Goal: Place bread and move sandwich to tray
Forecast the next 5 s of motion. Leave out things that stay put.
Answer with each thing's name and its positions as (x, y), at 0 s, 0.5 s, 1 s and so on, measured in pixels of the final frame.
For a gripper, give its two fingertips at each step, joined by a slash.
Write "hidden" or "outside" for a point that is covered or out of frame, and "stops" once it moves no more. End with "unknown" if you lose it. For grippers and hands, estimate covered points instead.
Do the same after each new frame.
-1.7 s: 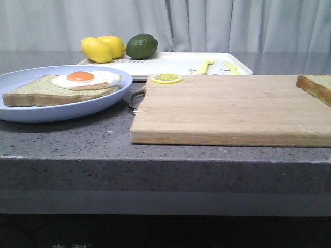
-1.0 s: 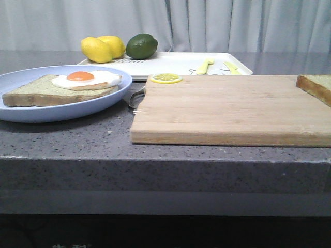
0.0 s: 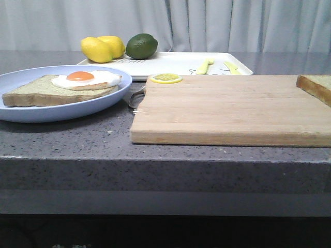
plain bread slice: (327, 89) (327, 89) (327, 89) (327, 89) (327, 89) (327, 89) (327, 89) (325, 89) (233, 78) (141, 66) (51, 55)

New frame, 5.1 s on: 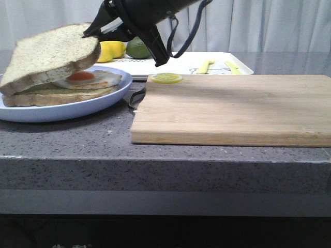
plain bread slice: (51, 58) (61, 71) (63, 71) (63, 71) (63, 71) (63, 71) (63, 71) (63, 71) (59, 71) (89, 58) (120, 44)
light blue plate: (57, 94) (57, 94) (57, 94) (57, 94) (57, 94) (57, 94) (57, 94) (57, 94) (53, 94) (82, 78) (112, 62)
egg-topped bread slice: (61, 92) (61, 92) (61, 92) (61, 92) (61, 92) (61, 92) (61, 92) (61, 92) (57, 92) (86, 77) (115, 62)
fried egg: (86, 80) (86, 80) (86, 80) (86, 80) (86, 80) (86, 80) (86, 80) (86, 80) (84, 81) (111, 68) (138, 54)
left gripper: outside outside outside outside outside outside outside outside (1, 91)/(0, 101) (35, 76)/(31, 83) (69, 60)/(62, 65)
right gripper: (83, 36)/(96, 39) (104, 48)/(116, 61) (117, 22)/(141, 48) outside outside outside outside outside outside outside outside

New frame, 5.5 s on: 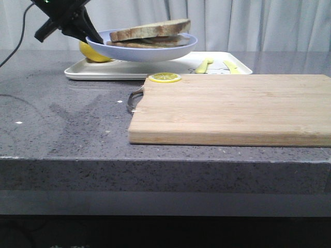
plain bread slice: (151, 30) (152, 33) (153, 38) (155, 43) (156, 47) stops
light blue plate: (142, 46) (144, 50) (146, 53) (147, 58) (148, 61) stops
egg-topped bread slice: (145, 46) (147, 50) (149, 54) (150, 57) (151, 60) stops
fried egg: (165, 40) (167, 43) (167, 46) (166, 51) (165, 54) stops
left gripper: (103, 43)/(93, 46) (107, 49)/(96, 51) (110, 46)/(100, 49) (112, 30)/(104, 35) (114, 7)/(110, 11) outside outside outside outside outside outside

